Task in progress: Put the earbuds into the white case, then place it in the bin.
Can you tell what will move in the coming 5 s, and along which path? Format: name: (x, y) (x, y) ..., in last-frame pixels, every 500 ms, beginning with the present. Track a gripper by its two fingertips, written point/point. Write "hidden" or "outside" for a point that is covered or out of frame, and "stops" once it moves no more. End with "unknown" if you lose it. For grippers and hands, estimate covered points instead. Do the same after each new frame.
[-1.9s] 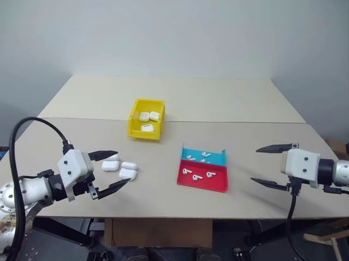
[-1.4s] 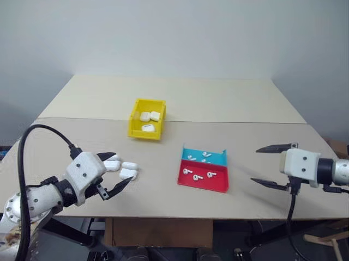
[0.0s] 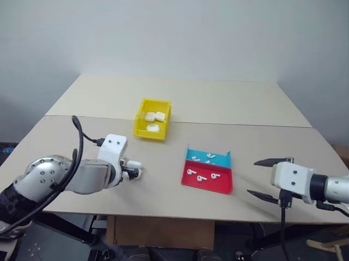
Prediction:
white earbud case: (133, 170) (133, 170) (133, 170) (133, 170) (133, 170) (134, 170) (144, 155) (156, 136) (150, 171) (146, 181) (145, 184)
left gripper: (123, 162)/(136, 173) (123, 167)/(139, 175) (122, 171)/(142, 176) (122, 171)/(143, 176) (123, 171)/(143, 176) (124, 172)/(141, 175) (137, 155)/(152, 163) (152, 134)/(166, 148) (146, 162)/(160, 184) (143, 170)/(156, 195) (142, 172)/(155, 198)
right gripper: (254, 164)/(246, 190) (255, 165)/(247, 191) (255, 167)/(246, 193) (257, 168)/(247, 193) (257, 168)/(247, 192) (256, 168)/(246, 193) (243, 162)/(236, 188) (227, 154)/(222, 181) (208, 164)/(206, 183) (201, 168)/(199, 182) (199, 170)/(197, 182)

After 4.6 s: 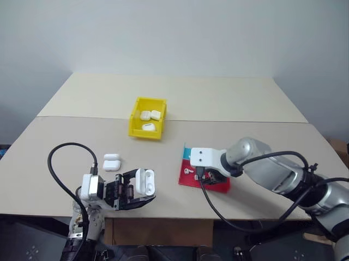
white earbud case: (145, 182) (145, 184) (145, 186) (146, 187) (148, 186) (148, 186) (154, 160) (165, 149) (174, 148) stops
white earbud: (198, 177) (198, 177) (198, 177) (198, 177) (198, 177) hidden (209, 111) (204, 111) (193, 126) (183, 134) (177, 138)
left gripper: (142, 171)/(155, 196) (142, 173)/(155, 198) (142, 175)/(155, 200) (143, 176)/(156, 201) (144, 175)/(157, 199) (145, 175)/(158, 199) (150, 151)/(165, 175) (161, 141)/(176, 165) (169, 141)/(184, 165) stops
right gripper: (200, 169)/(198, 182) (199, 170)/(197, 182) (198, 171)/(197, 182) (197, 173)/(196, 181) (197, 175)/(196, 180) (198, 174)/(197, 179) (206, 121)/(202, 127) (203, 106)/(198, 114) (191, 120)/(188, 129) (181, 129)/(179, 138) (175, 132)/(172, 142)

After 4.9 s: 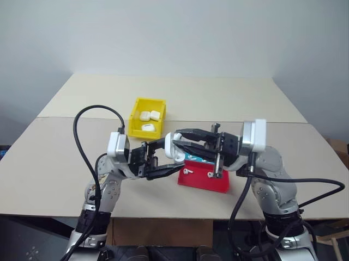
white earbud case: (174, 147) (175, 149) (176, 152) (173, 159) (159, 180) (163, 183) (166, 182) (169, 182) (170, 182) (171, 181) (171, 177)
white earbud: (177, 138) (177, 140) (179, 144) (177, 153) (164, 174) (166, 176) (169, 175) (172, 175) (172, 175) (173, 174) (173, 170)
left gripper: (171, 140)/(184, 165) (172, 142)/(185, 167) (172, 144)/(186, 169) (170, 150)/(182, 175) (158, 170)/(167, 195) (160, 172)/(172, 196) (163, 172)/(176, 195) (165, 172)/(178, 195) (166, 171)/(179, 194) (166, 171)/(179, 194) (167, 166)/(181, 189)
right gripper: (175, 132)/(172, 141) (175, 134)/(172, 144) (177, 131)/(173, 150) (184, 127)/(178, 151) (206, 120)/(200, 136) (206, 141)/(202, 149) (207, 149)/(205, 156) (208, 151)/(205, 157) (207, 152)/(206, 156) (207, 152)/(206, 156) (208, 147)/(206, 151)

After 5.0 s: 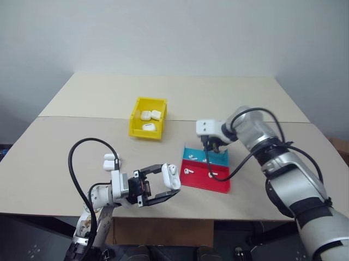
white earbud case: (171, 177) (178, 148) (189, 150) (189, 152) (189, 153) (189, 154) (188, 153) (189, 152) (195, 150) (194, 149) (182, 122)
white earbud: (173, 170) (181, 142) (191, 144) (192, 145) (192, 147) (192, 147) (191, 147) (192, 146) hidden hidden hidden
white earbud: hidden (238, 70) (216, 133) (207, 142) (197, 151) (193, 155) (193, 156) (194, 156) (199, 154) hidden hidden
left gripper: (167, 166)/(181, 189) (173, 141)/(190, 163) (184, 143)/(199, 165) (184, 144)/(198, 167) (184, 145)/(198, 169) (184, 146)/(197, 170) (184, 145)/(197, 169) (186, 144)/(198, 166) (191, 139)/(203, 161) (190, 138)/(201, 159) (177, 114)/(191, 131)
right gripper: (208, 147)/(206, 151) (238, 66)/(232, 75) (217, 128)/(213, 136) (207, 138)/(203, 146) (197, 147)/(194, 155) (194, 151)/(190, 160) (193, 150)/(190, 160) (197, 132)/(195, 139) (180, 136)/(177, 140) (184, 138)/(181, 141) (207, 116)/(206, 119)

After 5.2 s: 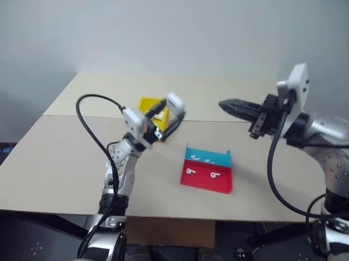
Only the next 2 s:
white earbud case: (175, 104) (160, 107) (150, 119) stops
left gripper: (169, 99)/(185, 113) (152, 103)/(168, 111) (142, 119)/(158, 125) (145, 129)/(158, 146) (121, 154)/(131, 180)
right gripper: (220, 102)/(219, 104) (219, 125)/(219, 127) (221, 139)/(221, 141) (239, 161)/(239, 163) (262, 165)/(262, 167)

